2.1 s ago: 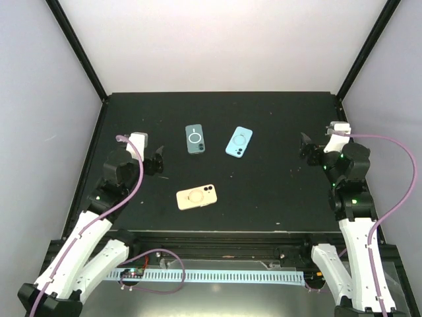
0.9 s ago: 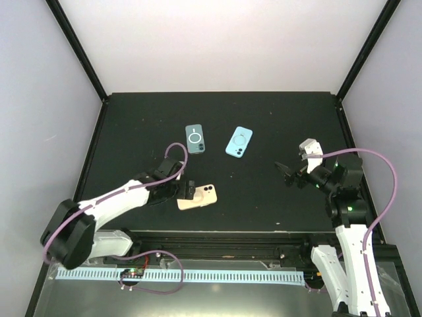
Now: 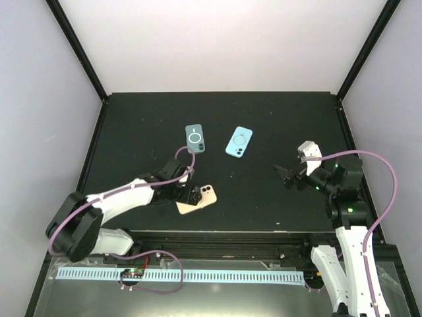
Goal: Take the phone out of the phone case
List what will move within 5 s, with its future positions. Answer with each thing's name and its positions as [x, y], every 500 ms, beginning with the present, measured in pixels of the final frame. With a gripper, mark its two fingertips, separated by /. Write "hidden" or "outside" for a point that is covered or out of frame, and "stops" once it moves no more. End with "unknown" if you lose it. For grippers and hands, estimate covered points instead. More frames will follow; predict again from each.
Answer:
pale pink phone case: [196, 199] [196, 199] [196, 199] [196, 199] [196, 199] [196, 199] [194, 197] [187, 192] stops
dark blue phone: [196, 199] [196, 199] [196, 199] [196, 199] [196, 199] [196, 199] [194, 197] [187, 192] stops
left gripper: [199, 201]/[200, 192] [201, 215]/[204, 204] [207, 206]/[208, 195] [209, 209]/[210, 197] [210, 214]/[209, 201] [208, 221]/[205, 206] [209, 215]/[204, 200] [204, 193]/[194, 182] [200, 192]/[181, 180] [196, 195]/[177, 185] [196, 193]/[177, 185]

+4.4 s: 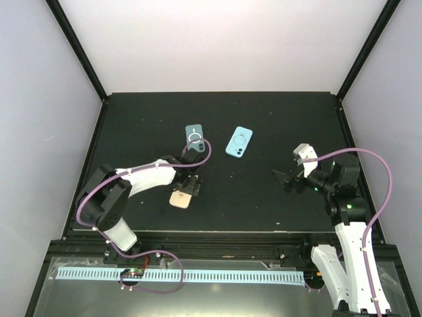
pale pink phone case: [185, 190] [185, 190] [188, 190] [205, 185] [227, 153] [239, 155] [238, 156] [238, 156] [241, 151] stops
dark blue phone: [185, 190] [185, 190] [188, 190] [205, 185] [227, 153] [239, 155] [238, 156] [239, 156] [241, 151] stops
left gripper: [196, 195]/[177, 185] [196, 193]/[177, 185] [198, 192]/[180, 185] [214, 186]/[198, 178] [234, 153]/[219, 148] [244, 153]/[234, 146] [242, 154]/[234, 145] [241, 154]/[232, 145] [234, 154]/[223, 142] [235, 156]/[228, 148] [237, 156]/[230, 150]
right gripper: [271, 170]/[295, 170] [271, 170]/[295, 170] [271, 170]/[295, 170] [269, 168]/[289, 164] [261, 164]/[269, 145] [245, 183]/[248, 160] [239, 184]/[244, 160] [236, 181]/[241, 163] [236, 175]/[242, 167] [238, 174]/[244, 167] [241, 172]/[246, 165]

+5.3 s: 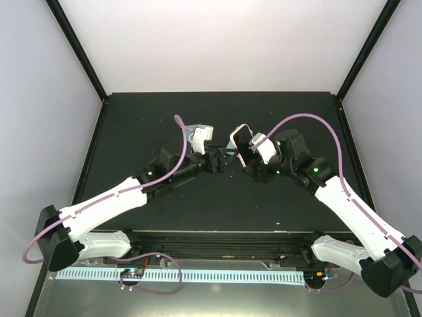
pale pink phone case: [245, 147] [245, 150] [244, 152] [230, 147] [221, 164] [220, 173] [221, 174] [221, 175] [221, 174] [220, 173] [221, 171]
dark blue phone: [245, 147] [245, 150] [244, 152] [230, 147] [221, 164] [220, 173] [221, 174] [221, 175] [221, 174] [220, 173] [221, 171]
left gripper: [238, 153]/[229, 148] [243, 155]/[236, 151] [243, 153]/[239, 151] [232, 147]/[228, 148] [223, 165]/[219, 164] [223, 174]/[218, 172] [223, 175]/[219, 173] [223, 175]/[219, 173] [223, 174]/[218, 172] stops
right gripper: [243, 170]/[249, 162] [244, 172]/[249, 165] [243, 174]/[249, 165] [241, 174]/[249, 161] [240, 192]/[245, 172] [239, 199]/[241, 185] [237, 199]/[239, 189] [235, 197]/[237, 192] [234, 194]/[236, 190] stops

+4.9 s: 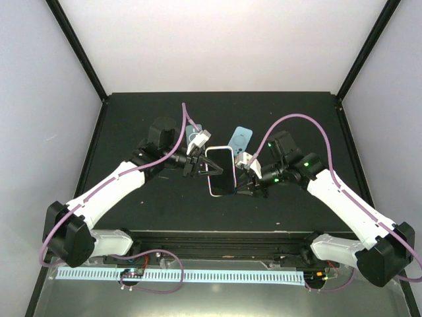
pale pink phone case: [221, 171] [221, 171] [221, 170] [225, 166] [230, 166] [234, 165] [240, 162] [242, 168] [244, 175] stops
dark blue phone: [221, 171] [221, 171] [221, 170] [225, 166] [230, 166] [234, 165] [239, 162] [241, 167] [242, 175] stops
left gripper: [224, 172]/[219, 170] [224, 171]/[219, 169] [224, 170]/[219, 168] [228, 166]/[223, 165] [232, 165]/[227, 164] [236, 165]/[231, 164] [228, 163]/[226, 160] [224, 182]/[227, 176] [231, 201]/[233, 193] [239, 199]/[237, 193] [246, 193]/[240, 190]
right gripper: [234, 192]/[235, 188] [235, 191]/[236, 187] [235, 190]/[237, 186] [241, 185]/[241, 181] [246, 183]/[246, 179] [249, 182]/[249, 178] [252, 181]/[252, 177] [251, 185]/[251, 180] [251, 189]/[251, 185] stops

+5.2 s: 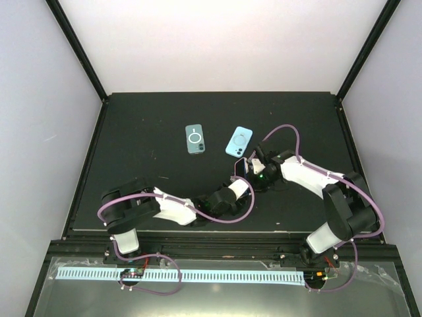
pale pink phone case: [243, 177] [241, 174] [241, 172] [241, 170] [242, 168] [257, 157] [283, 149] [308, 144] stops
dark blue phone: [241, 177] [239, 174] [237, 171] [235, 170] [226, 166] [219, 167] [217, 172] [217, 177] [225, 173] [246, 150] [250, 152]
left gripper: [246, 191]/[241, 188] [241, 187]/[236, 184] [238, 183]/[233, 181] [234, 180]/[230, 178] [223, 178]/[219, 175] [213, 181]/[209, 178] [209, 185]/[206, 182] [209, 189]/[205, 185] [218, 183]/[214, 180] [246, 157]/[241, 154] [250, 160]/[246, 156]
right gripper: [250, 189]/[249, 184] [248, 186]/[247, 181] [246, 183]/[245, 179] [244, 181]/[244, 177] [248, 181]/[247, 176] [265, 170]/[263, 166] [291, 162]/[290, 157] [316, 155]/[315, 150] [320, 155]/[320, 145] [309, 167]/[311, 159] [309, 165]/[309, 157]

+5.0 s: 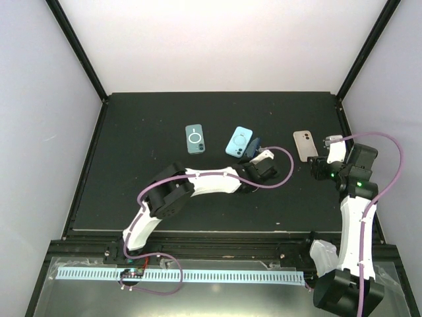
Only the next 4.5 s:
phone in light blue case: [239, 142] [239, 142] [239, 142] [239, 142] [239, 142] [239, 142] [239, 142] [239, 142] [236, 144] [231, 148]
left gripper: [251, 160]/[246, 157] [253, 158]/[247, 154] [252, 157]/[245, 149] [249, 157]/[241, 146] [240, 159]/[229, 149] [240, 161]/[228, 149] [243, 155]/[229, 144] [244, 153]/[229, 142] [241, 153]/[227, 143] [235, 158]/[222, 148]

